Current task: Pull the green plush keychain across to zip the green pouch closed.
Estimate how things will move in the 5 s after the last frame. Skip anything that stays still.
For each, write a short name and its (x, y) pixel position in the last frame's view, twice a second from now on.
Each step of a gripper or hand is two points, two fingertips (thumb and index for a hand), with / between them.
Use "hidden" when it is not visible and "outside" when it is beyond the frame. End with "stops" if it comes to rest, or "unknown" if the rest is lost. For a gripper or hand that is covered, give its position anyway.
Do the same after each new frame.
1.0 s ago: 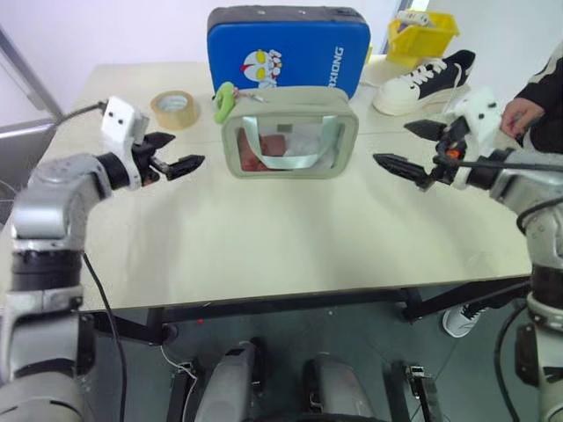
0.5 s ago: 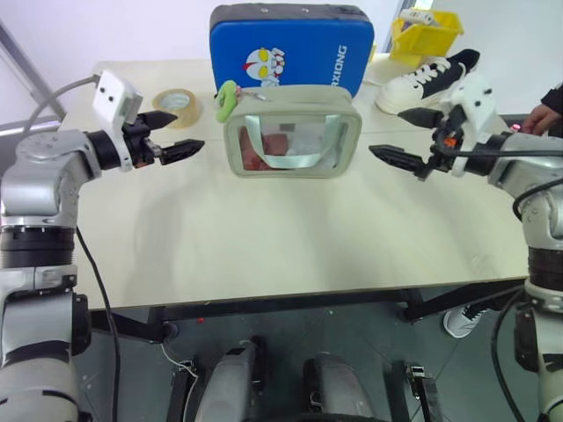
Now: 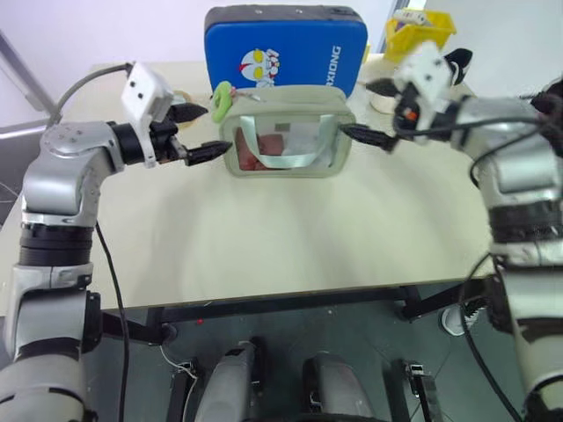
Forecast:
green pouch: (288, 132) (286, 126) (284, 119) (279, 163) (279, 168) (278, 170) (279, 169) (278, 169) (275, 169) stops
green plush keychain: (223, 101) (221, 91) (219, 78) (213, 141) (210, 138) (208, 139) (208, 138) (208, 138) (207, 121) (252, 120) (256, 127)
left gripper: (208, 110)/(233, 144) (198, 104)/(223, 140) (177, 97)/(207, 134) (178, 107)/(210, 142) (178, 111)/(209, 144) (160, 103)/(194, 130) (168, 107)/(199, 131) (182, 119)/(207, 143) (200, 113)/(203, 117) (250, 111)/(253, 115) (186, 93)/(206, 129)
right gripper: (363, 85)/(338, 127) (334, 91)/(317, 120) (321, 107)/(312, 119) (318, 164)/(311, 171) (312, 148)/(306, 179) (333, 152)/(328, 173) (344, 156)/(337, 166) (342, 155)/(335, 164) (340, 155)/(333, 165) stops
person's hand: outside (527, 138)/(518, 134) (523, 141)/(514, 136) (516, 141)/(508, 134) (519, 144)/(508, 137) outside outside outside outside (520, 142)/(511, 135) (517, 142)/(508, 134)

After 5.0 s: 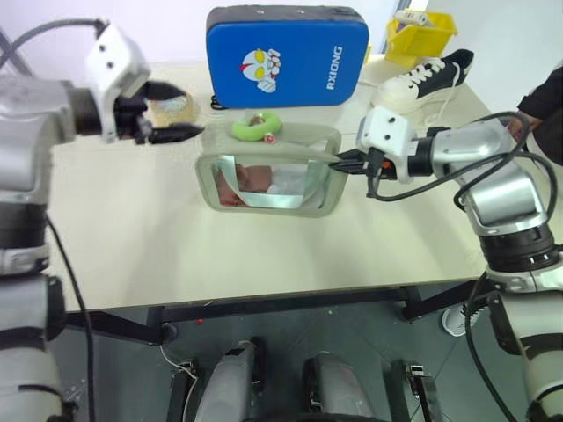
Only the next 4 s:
green pouch: (272, 170) (268, 170) (270, 170) (276, 170) (275, 168) (293, 162) (283, 162) (282, 164) (279, 169)
green plush keychain: (256, 127) (252, 129) (253, 127) (259, 127) (267, 127) (289, 106) (351, 85) hidden hidden
left gripper: (186, 93)/(206, 129) (205, 149)/(213, 161) (207, 151)/(213, 159) (212, 151)/(219, 158) (212, 150)/(219, 157) (222, 150)/(229, 157) (219, 150)/(226, 156) (217, 155)/(224, 162) (215, 160)/(222, 166)
right gripper: (335, 156)/(328, 165) (331, 156)/(323, 166) (328, 150)/(322, 173) (296, 74)/(276, 108) (281, 111)/(259, 134) (291, 98)/(285, 105) (355, 79)/(352, 85) (356, 122)/(350, 132) (345, 165)/(338, 179)

